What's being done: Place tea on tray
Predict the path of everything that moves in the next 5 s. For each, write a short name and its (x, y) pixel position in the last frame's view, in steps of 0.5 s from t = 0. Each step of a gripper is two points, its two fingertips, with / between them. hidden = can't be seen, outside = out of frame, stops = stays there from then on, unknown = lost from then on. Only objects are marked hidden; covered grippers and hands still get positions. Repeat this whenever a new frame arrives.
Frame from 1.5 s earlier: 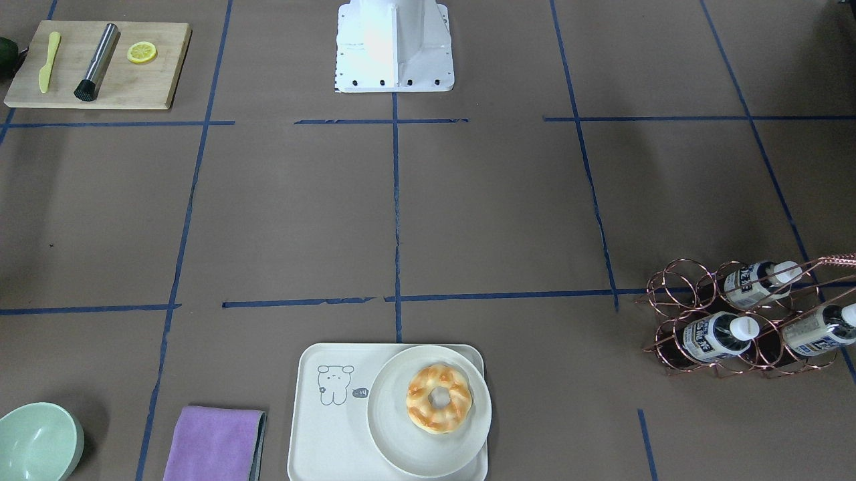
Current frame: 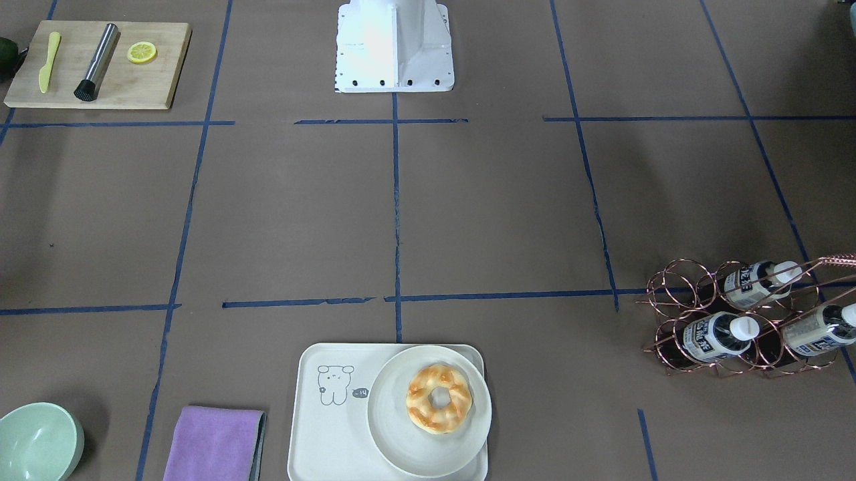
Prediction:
dark tea bottle with white cap: (748, 285) (748, 285) (748, 285) (748, 285) (748, 285) (748, 285) (747, 285) (747, 284) (747, 282) (748, 279) (759, 271)
robot's left gripper: outside outside/(811, 198) (820, 232)/(767, 232) (813, 261)/(765, 262) (806, 277)/(760, 278) (803, 279)/(761, 279) (800, 280)/(765, 280) (794, 281)/(771, 281) (793, 280)/(772, 280) (795, 276)/(774, 275) (813, 272)/(790, 271)

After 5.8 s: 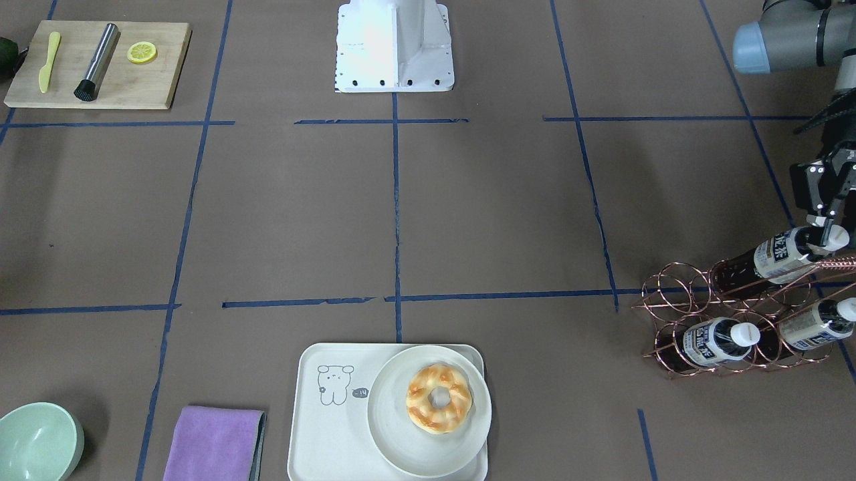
dark tea bottle with white cap: (776, 259) (739, 246) (703, 233) (666, 220) (570, 221) (468, 222) (404, 223) stops
robot's left gripper: (840, 249)/(817, 247) outside/(833, 206) (847, 204)/(826, 200) (726, 201)/(703, 198) (555, 191)/(532, 190) (441, 201)/(420, 202) (416, 199)/(395, 200) (427, 195)/(387, 197) (440, 156)/(380, 151) (572, 157)/(514, 152) (740, 146)/(681, 148)

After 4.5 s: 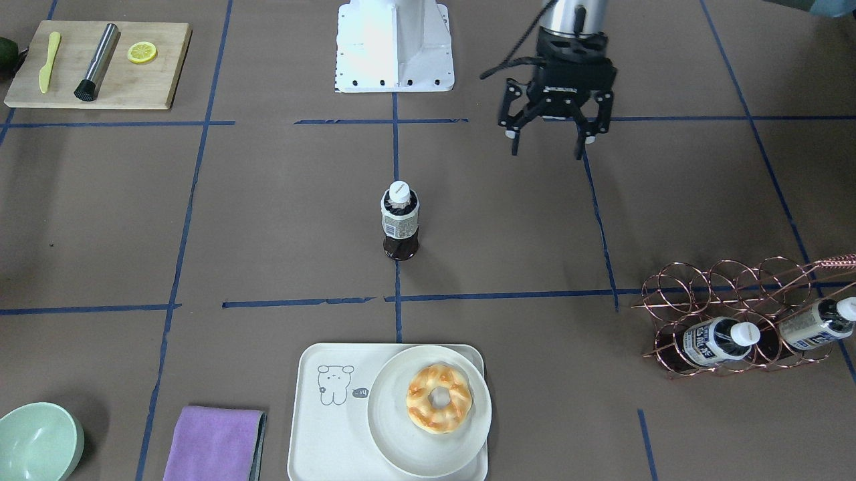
dark tea bottle with white cap: (400, 222) (400, 222) (400, 222) (400, 222) (400, 222) (400, 222) (400, 222) (400, 222) (400, 222) (396, 228) (385, 248)
robot's left gripper: (568, 157)/(510, 152) (736, 146)/(677, 148) outside/(844, 144) outside outside stops
robot's right gripper: outside outside outside (56, 195)/outside (230, 178)/(171, 186) (380, 169)/(318, 173) (432, 194)/(374, 193) (419, 202)/(378, 201) (417, 201)/(382, 200) (409, 200)/(389, 199) (388, 231)/(366, 230)

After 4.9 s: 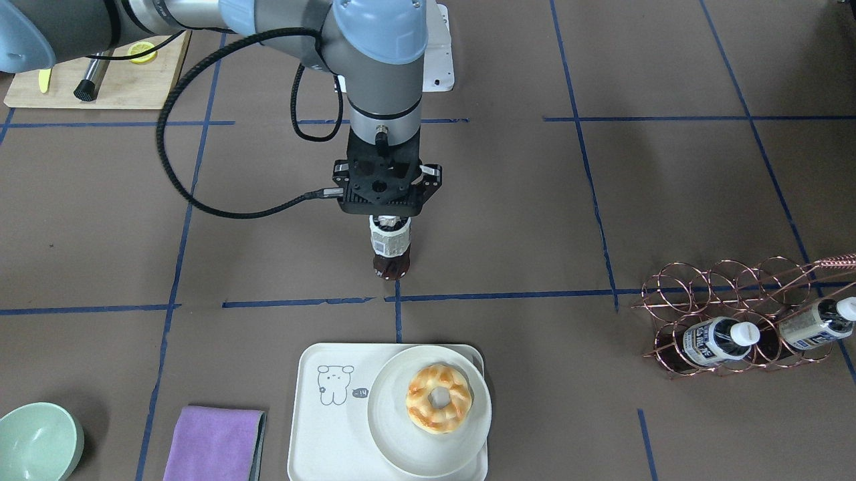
dark tea bottle with white cap: (391, 238) (363, 295) (335, 352) (321, 382) stops
robot's right gripper: (397, 219)/(375, 218) (354, 314)/(329, 313) (328, 366)/(302, 365) (323, 373)/(298, 372) (333, 371)/(300, 370) (341, 372)/(267, 370) (209, 330)/(130, 336) (15, 255)/outside outside outside outside

